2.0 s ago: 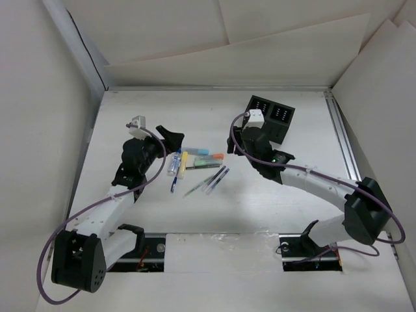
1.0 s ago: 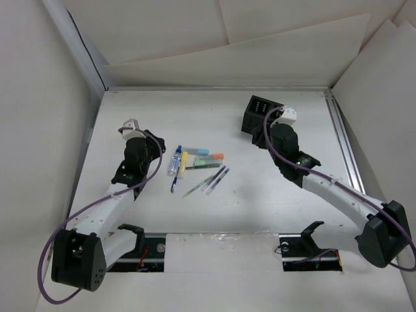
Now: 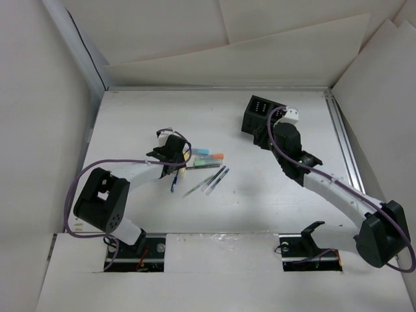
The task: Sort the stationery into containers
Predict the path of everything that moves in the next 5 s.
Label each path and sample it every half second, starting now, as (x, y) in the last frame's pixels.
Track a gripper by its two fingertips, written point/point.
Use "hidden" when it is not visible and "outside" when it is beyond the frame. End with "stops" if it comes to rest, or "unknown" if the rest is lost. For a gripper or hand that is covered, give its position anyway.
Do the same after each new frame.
clear spray bottle with blue cap: hidden hidden hidden hidden hidden hidden (179, 136) (198, 147) (204, 151) (208, 153) (222, 138)
black two-compartment pen holder: (268, 120) (268, 120) (268, 120) (277, 107) stops
robot's left gripper: (168, 166)/(179, 163) (167, 165)/(179, 162) (168, 163)/(180, 160) (168, 163)/(180, 160) (170, 163)/(178, 161) (171, 164)/(177, 163) (176, 145)/(182, 144) (197, 155)/(202, 155) (201, 155)/(205, 157) (203, 157)/(207, 159) (196, 153)/(212, 157)
robot's right gripper: (255, 131)/(262, 133) (245, 131)/(254, 132) (229, 125)/(237, 126) (257, 121)/(264, 124) (250, 117)/(259, 120) (237, 117)/(250, 119) (216, 137)/(228, 135) (201, 141)/(210, 136) (200, 141)/(207, 139) (204, 140)/(206, 139) (210, 133)/(213, 133)

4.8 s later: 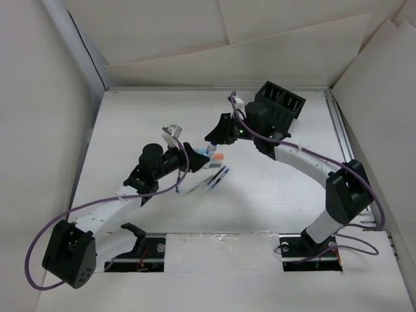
clear spray bottle with blue cap: (210, 153) (242, 114) (261, 101) (273, 98) hidden hidden hidden hidden hidden hidden (270, 97)
yellow highlighter: (184, 165) (184, 165) (184, 165) (184, 165) (184, 165) (184, 165) hidden hidden hidden hidden (188, 158)
robot's left gripper: (201, 155)/(209, 158) (187, 150)/(205, 151) (169, 167)/(187, 162) (166, 175)/(182, 170) (171, 175)/(181, 172) (178, 164)/(185, 162) (183, 163)/(190, 162) (180, 163)/(189, 161) (183, 163)/(187, 162) (182, 162)/(185, 162) (187, 160)/(191, 159)
robot's right gripper: (205, 138)/(207, 138) (236, 109)/(238, 109) (281, 66)/(284, 68) (277, 77)/(285, 80) (270, 71)/(286, 75) (256, 105)/(256, 105) (247, 113)/(247, 113) (246, 116)/(246, 116) (246, 116)/(248, 116) (241, 116)/(249, 116) (215, 126)/(226, 124)

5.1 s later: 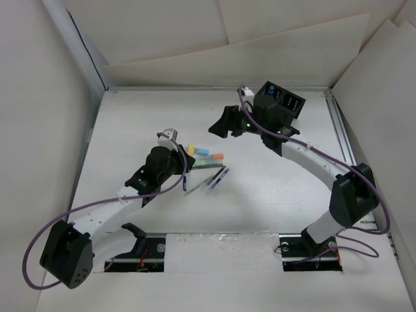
yellow highlighter: (188, 158) (199, 160) (200, 161) (200, 161) (216, 139) (268, 89) (281, 87) (274, 98) stops
robot's left gripper: (190, 159)/(194, 159) (201, 157)/(204, 158) (202, 158)/(205, 159) (201, 157)/(205, 158) (192, 152)/(210, 155) (182, 154)/(202, 153) (180, 156)/(200, 153) (178, 154)/(198, 151) (187, 150)/(194, 148) (187, 148)/(194, 147) (189, 151)/(199, 149)
robot's right gripper: (209, 130)/(219, 127) (194, 143)/(202, 139) (197, 146)/(202, 144) (198, 146)/(201, 145) (215, 128)/(218, 127) (283, 69)/(286, 71) (291, 76)/(295, 77) (277, 79)/(286, 81) (279, 77)/(294, 81) (260, 112)/(272, 113) (255, 114)/(267, 115)

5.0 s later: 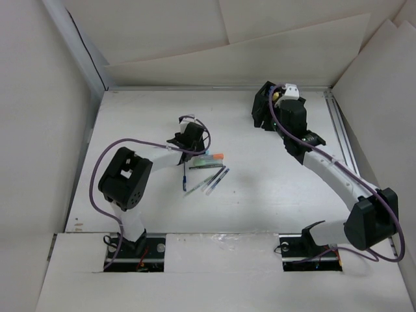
light blue highlighter: (196, 151) (196, 150) (196, 146) (194, 145) (196, 142) (197, 153) (203, 155) (207, 159) stops
robot's left gripper: (189, 150)/(200, 149) (186, 148)/(201, 146) (187, 143)/(196, 141) (190, 140)/(195, 138) (193, 130)/(198, 129) (197, 143)/(202, 143) (206, 144)/(210, 146) (209, 148)/(213, 150) (209, 148)/(213, 150) (208, 147)/(212, 149) (205, 146)/(214, 150)
robot's right gripper: (254, 114)/(267, 115) (252, 116)/(264, 117) (251, 118)/(263, 118) (250, 117)/(262, 117) (242, 132)/(254, 130) (232, 133)/(239, 131) (212, 143)/(220, 141) (209, 142)/(214, 141) (209, 143)/(212, 143) (208, 145)/(211, 145) (208, 145)/(209, 145)

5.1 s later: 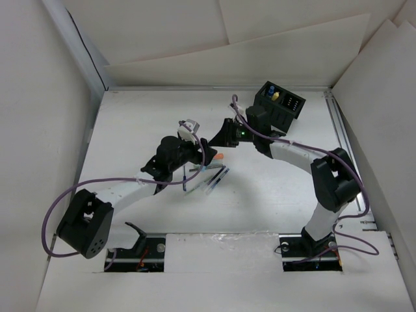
light blue highlighter: (206, 158) (227, 122) (257, 99) (280, 85) (279, 85) (275, 83) (282, 79) (276, 94) (274, 102) hidden hidden
robot's left gripper: (203, 145)/(216, 151) (198, 142)/(216, 150) (189, 150)/(209, 153) (189, 155)/(205, 156) (200, 152)/(204, 152) (198, 151)/(201, 152) (197, 151)/(202, 152) (196, 151)/(204, 152) (194, 147)/(206, 148) (198, 153)/(210, 156) (203, 152)/(215, 156)
robot's right gripper: (208, 144)/(209, 144) (233, 110)/(234, 110) (286, 69)/(288, 70) (286, 75)/(288, 75) (284, 74)/(286, 75) (277, 76)/(278, 76) (286, 62)/(288, 62) (275, 87)/(277, 87) (270, 77)/(285, 80) (263, 106)/(263, 106) (262, 109)/(262, 109)

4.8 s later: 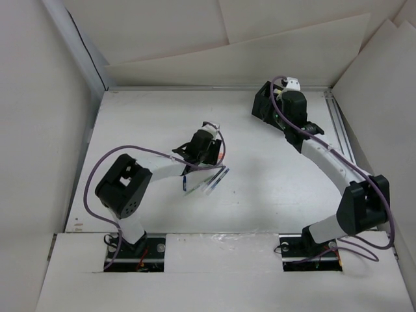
orange highlighter: (210, 157) (210, 157) (209, 155) hidden (210, 141) (216, 144) (216, 144) (221, 135) (256, 94) (273, 83) (268, 95)
robot's left gripper: (204, 152)/(216, 156) (202, 155)/(213, 158) (203, 153)/(211, 155) (199, 148)/(204, 149) (207, 144)/(211, 145) (214, 146)/(218, 147) (214, 146)/(219, 148) (206, 142)/(223, 148) (199, 146)/(218, 150) (193, 153)/(213, 155) (187, 161)/(206, 163)
robot's right gripper: (262, 110)/(262, 110) (261, 111)/(261, 111) (254, 113)/(262, 113) (243, 118)/(253, 119) (231, 124)/(240, 125) (218, 131)/(225, 132) (218, 134)/(220, 134) (223, 123)/(225, 123) (273, 65)/(276, 66) (280, 77)/(284, 78) (269, 77)/(284, 80)

